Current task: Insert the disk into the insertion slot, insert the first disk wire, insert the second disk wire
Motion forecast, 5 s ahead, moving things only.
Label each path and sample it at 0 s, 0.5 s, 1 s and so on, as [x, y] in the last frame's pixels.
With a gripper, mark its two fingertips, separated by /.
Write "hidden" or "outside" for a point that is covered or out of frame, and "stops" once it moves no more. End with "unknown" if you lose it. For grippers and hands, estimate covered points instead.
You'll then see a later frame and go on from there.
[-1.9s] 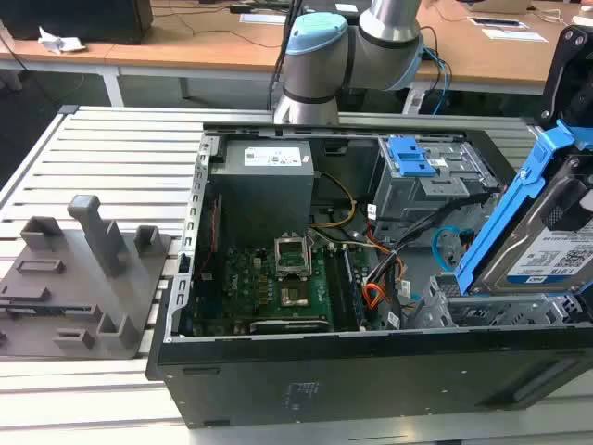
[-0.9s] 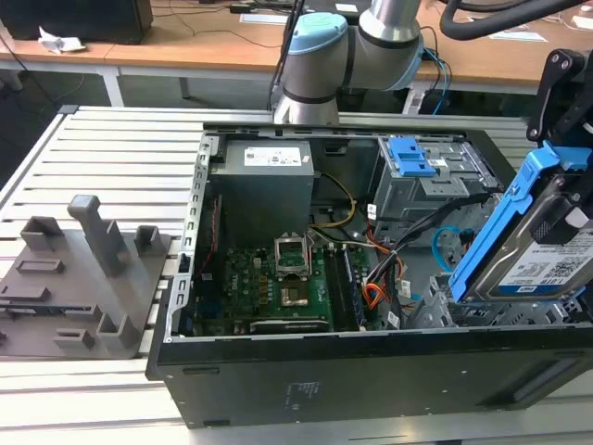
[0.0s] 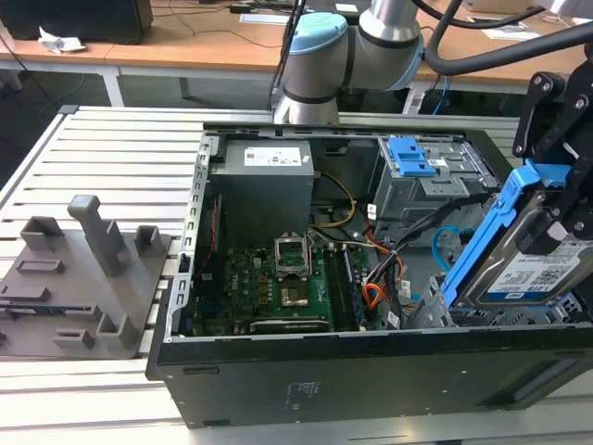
hard disk in blue caddy: [536, 243] [528, 233] [527, 230] [531, 231] [528, 229] [527, 229] [526, 231] [523, 237] [520, 243] [515, 251] [510, 258]
gripper: [512, 215]/[528, 241] [504, 203]/[520, 227] [509, 202]/[525, 227] [510, 206]/[525, 230] [506, 204]/[521, 227] [505, 207]/[520, 230] [504, 207]/[518, 230] [500, 213]/[513, 235] [496, 219]/[508, 242] [490, 228]/[502, 250] [484, 236]/[496, 258]

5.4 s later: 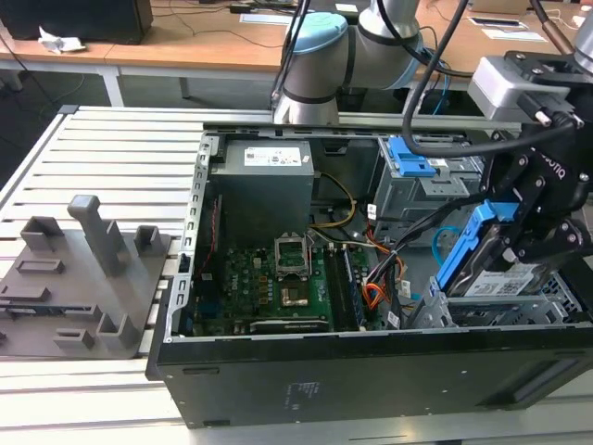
hard disk in blue caddy: [506, 263] [504, 266] [499, 274] [489, 290] [478, 306] [474, 312] stops
gripper: [481, 241]/[492, 264] [478, 246]/[489, 268] [477, 246]/[489, 269] [476, 243]/[490, 271] [479, 249]/[486, 265] [482, 257]/[483, 258] [482, 257]/[483, 258] [490, 256]/[490, 256] [487, 261]/[487, 261] [480, 269]/[481, 270] [478, 273]/[478, 274]

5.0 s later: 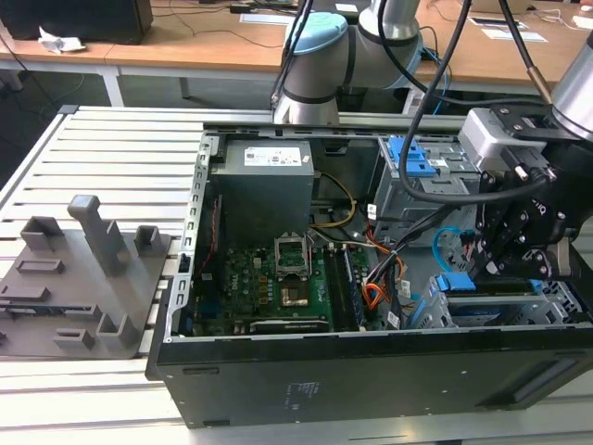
gripper: [478, 273]/[478, 274] [478, 273]/[478, 274] [478, 273]/[478, 274] [479, 271]/[479, 272] [486, 261]/[487, 261] [497, 247]/[497, 247] [500, 241]/[501, 242] [504, 237]/[504, 237] [503, 236]/[504, 238] [499, 229]/[509, 245] [491, 214]/[503, 234]

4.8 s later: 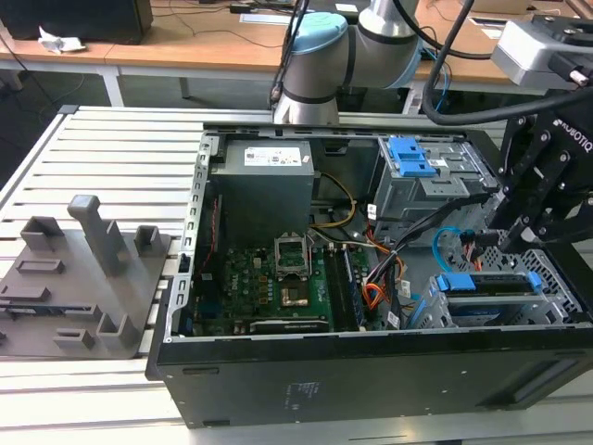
gripper: [496, 223]/[508, 244] [484, 201]/[495, 220] [487, 197]/[498, 215] [490, 200]/[501, 219] [487, 211]/[497, 229] [483, 217]/[493, 235] [481, 221]/[491, 239] [478, 227]/[488, 245] [478, 229]/[487, 245] [481, 235]/[484, 240] [485, 235]/[488, 240]

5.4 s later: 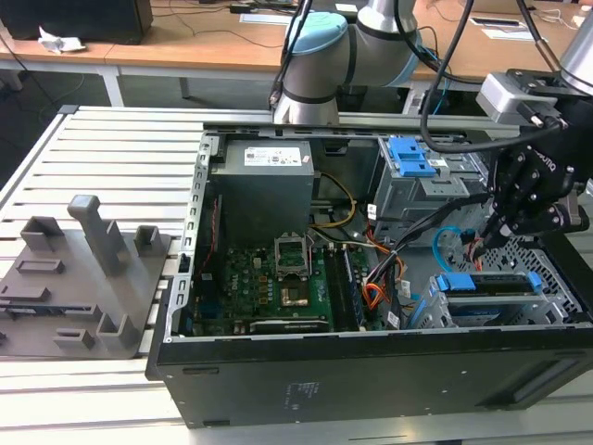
red and orange power cable with black plug: [482, 248] [486, 254] [490, 260] [493, 264] stops
gripper: [490, 237]/[493, 242] [497, 249]/[500, 254] [502, 259]/[505, 264] [504, 264]/[506, 269] [503, 263]/[506, 268] [503, 265]/[506, 270] [503, 266]/[506, 271] [504, 268]/[506, 273] [503, 269]/[506, 274] [503, 269]/[506, 274] [506, 260]/[513, 271]

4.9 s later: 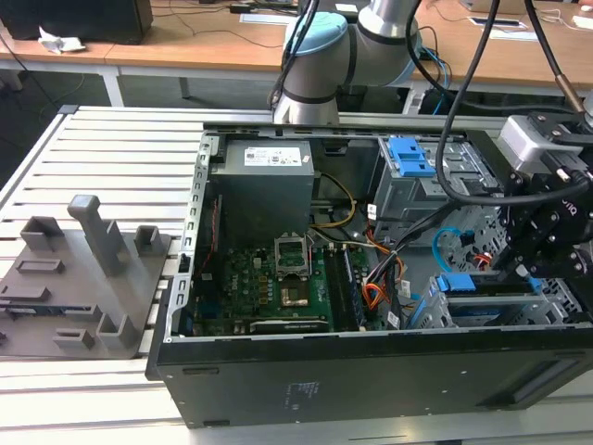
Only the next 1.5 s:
gripper: [503, 264]/[509, 275] [516, 247]/[522, 258] [529, 239]/[529, 239] [526, 238]/[526, 239]

